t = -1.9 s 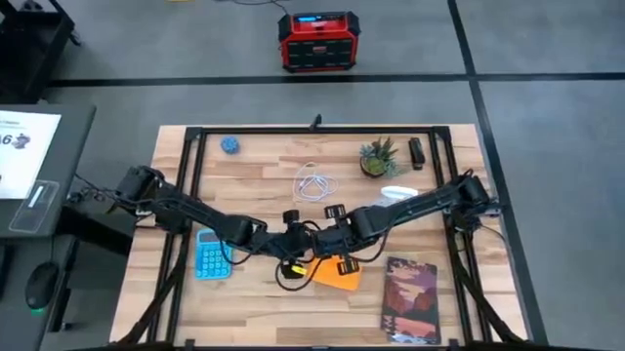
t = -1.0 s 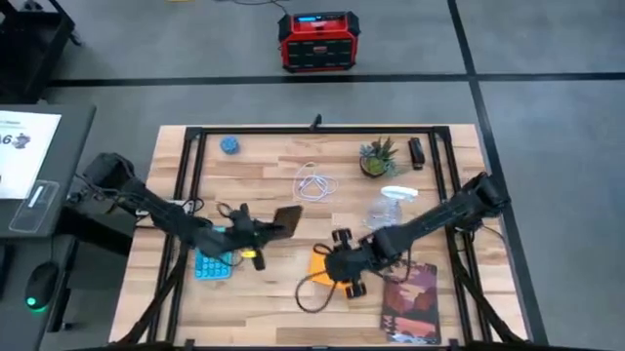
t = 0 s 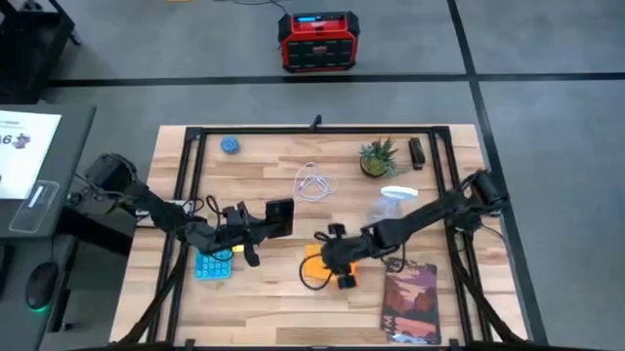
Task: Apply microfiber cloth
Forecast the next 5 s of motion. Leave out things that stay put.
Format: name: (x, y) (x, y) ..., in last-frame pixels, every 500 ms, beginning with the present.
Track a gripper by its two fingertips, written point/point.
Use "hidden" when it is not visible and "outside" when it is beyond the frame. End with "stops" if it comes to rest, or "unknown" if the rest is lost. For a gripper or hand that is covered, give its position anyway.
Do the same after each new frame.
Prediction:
orange microfiber cloth: (329, 264) (304, 253) stops
clear spray bottle: (387, 208) (387, 208) (387, 208) (387, 208) (386, 207) (384, 203) (381, 199) (379, 214) (354, 257) (338, 282) (338, 278)
right gripper: (320, 259)/(319, 254) (296, 250)/(296, 245) (336, 239)/(340, 232) (376, 228)/(385, 220) (384, 214)/(401, 205) (374, 198)/(398, 191) (372, 194)/(393, 187) (377, 219)/(390, 206) (357, 265)/(360, 249) (342, 291)/(338, 272) (347, 289)/(344, 268)

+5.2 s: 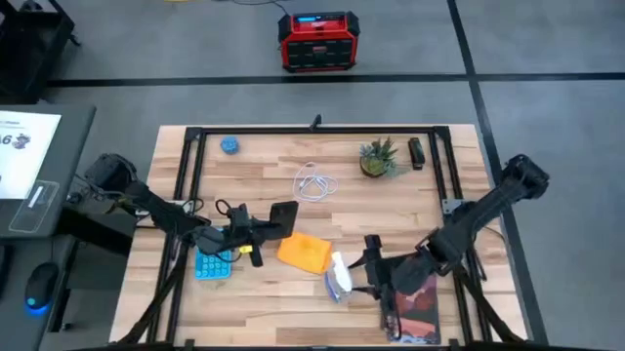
black smartphone: (282, 220) (283, 221) (284, 220) (284, 219) (296, 219) (317, 219) (337, 219) (332, 222) (332, 223) (327, 228) (325, 230)
clear spray bottle: (338, 279) (338, 279) (336, 278) (334, 278) (334, 279) (335, 280) (336, 282) (336, 280) (336, 274) (350, 275) (352, 273)
left gripper: (283, 228)/(281, 223) (284, 229)/(282, 224) (285, 228)/(283, 223) (285, 227)/(283, 222) (297, 226)/(295, 221) (316, 226)/(315, 221) (336, 226)/(335, 221) (331, 230)/(330, 225) (330, 230)/(329, 225) (326, 236)/(325, 231) (325, 237)/(324, 232)
right gripper: (350, 290)/(347, 268) (364, 287)/(361, 264) (354, 287)/(350, 260) (345, 287)/(338, 255) (340, 288)/(331, 255) (340, 289)/(329, 258) (339, 291)/(326, 260) (338, 289)/(327, 257) (333, 280)/(329, 256) (347, 283)/(341, 258) (349, 280)/(343, 255)

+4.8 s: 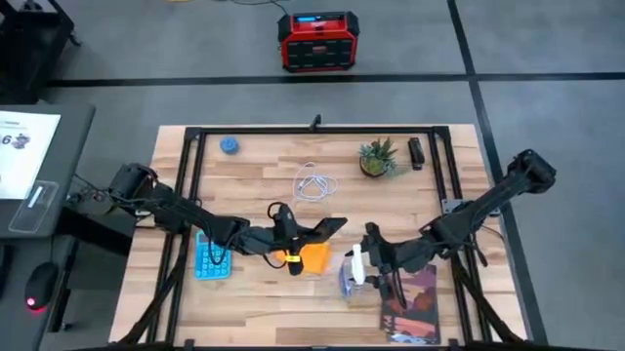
black smartphone: (325, 230) (325, 231) (325, 231) (316, 237) (307, 243) (298, 249) (297, 247) (296, 245) (298, 244) stops
clear spray bottle: (353, 273) (351, 274) (356, 255) (358, 241) (359, 226) (360, 212) stops
left gripper: (325, 237)/(324, 232) (324, 238)/(323, 233) (324, 238)/(323, 233) (316, 242)/(315, 237) (308, 246)/(307, 241) (300, 251)/(299, 245) (299, 249)/(298, 243) (298, 248)/(297, 242) (301, 247)/(300, 241) stops
right gripper: (350, 279)/(345, 254) (348, 282)/(341, 255) (356, 263)/(356, 228) (351, 267)/(352, 233) (346, 270)/(348, 237) (341, 273)/(344, 242) (331, 276)/(334, 246) (320, 279)/(325, 250) (317, 269)/(322, 240) (313, 259)/(318, 230) (313, 256)/(317, 234)

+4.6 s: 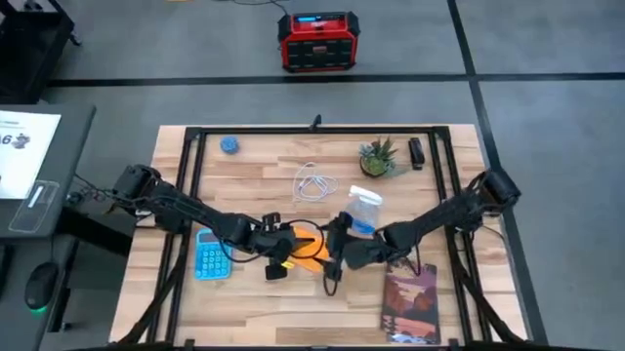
orange microfiber cloth: (308, 250) (307, 250) (307, 250) (307, 250) (307, 250) (307, 250) (306, 250) (305, 250) (304, 250) (298, 252) (295, 253)
right gripper: (312, 257)/(317, 228) (314, 256)/(317, 236) (315, 255)/(317, 244) (317, 256)/(318, 250) (322, 259)/(323, 253) (326, 262)/(327, 255) (330, 270)/(331, 258) (329, 271)/(330, 258) (325, 268)/(327, 256) (321, 265)/(323, 253) (319, 263)/(321, 252)

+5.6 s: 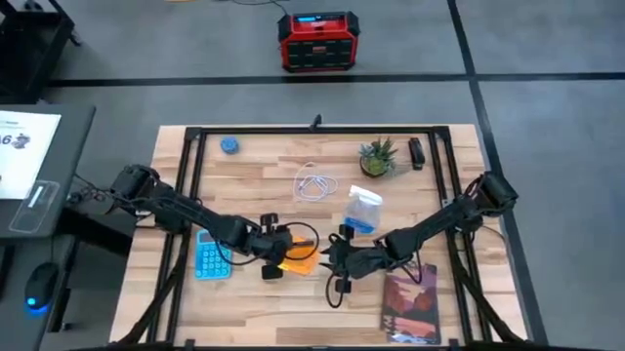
black smartphone: (296, 245) (295, 248) (301, 261) (301, 261) (295, 256) (292, 253) (290, 250) (285, 243) (283, 243) (283, 247) (282, 256)
left gripper: (298, 248)/(297, 242) (296, 251)/(296, 245) (300, 264)/(300, 258) (300, 264)/(300, 258) (294, 259)/(294, 253) (289, 256)/(289, 251) (286, 253)/(286, 248) (276, 248)/(275, 243) (272, 249)/(270, 245) (272, 252)/(270, 248) (272, 260)/(271, 256)
right gripper: (319, 263)/(321, 252) (316, 255)/(318, 244) (307, 265)/(308, 250) (307, 262)/(307, 257) (305, 258)/(305, 254) (305, 255)/(305, 252) (307, 253)/(307, 247) (307, 258)/(307, 246) (304, 259)/(304, 243) (305, 259)/(305, 242) (313, 254)/(312, 237)

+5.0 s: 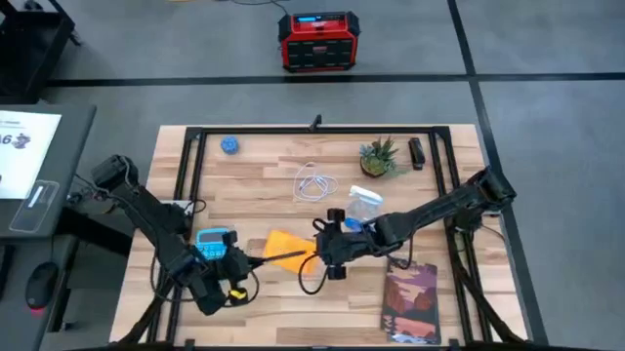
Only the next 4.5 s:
black smartphone: (282, 256) (282, 258) (281, 260) (281, 260) (279, 258) (278, 255) (278, 254) (276, 250) (272, 242) (268, 234)
left gripper: (272, 260)/(271, 256) (272, 262)/(271, 258) (272, 264)/(271, 260) (272, 265)/(271, 259) (271, 264)/(270, 254) (274, 259)/(273, 253) (276, 258)/(274, 249) (273, 256)/(271, 246) (267, 252)/(264, 244) (261, 248)/(258, 243)
right gripper: (313, 254)/(312, 237) (312, 259)/(310, 242) (304, 263)/(303, 247) (297, 262)/(296, 250) (292, 257)/(292, 253) (293, 255)/(293, 251) (293, 254)/(293, 250) (294, 256)/(294, 252) (295, 259)/(295, 254) (297, 261)/(297, 256)

